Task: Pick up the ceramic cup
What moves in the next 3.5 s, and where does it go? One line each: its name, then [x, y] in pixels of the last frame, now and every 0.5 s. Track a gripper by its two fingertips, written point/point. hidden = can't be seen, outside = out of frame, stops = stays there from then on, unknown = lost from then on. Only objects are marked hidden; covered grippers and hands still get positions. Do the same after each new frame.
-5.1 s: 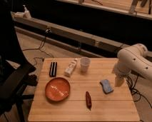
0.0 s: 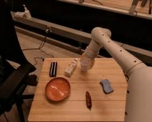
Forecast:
robot's right gripper: [89, 71]/[81, 61] [90, 69]/[84, 59] [90, 70]/[84, 61] [89, 70]/[83, 61] [88, 71]/[83, 61] [87, 72]/[82, 62] [87, 71]/[83, 65] [86, 66]/[85, 64]

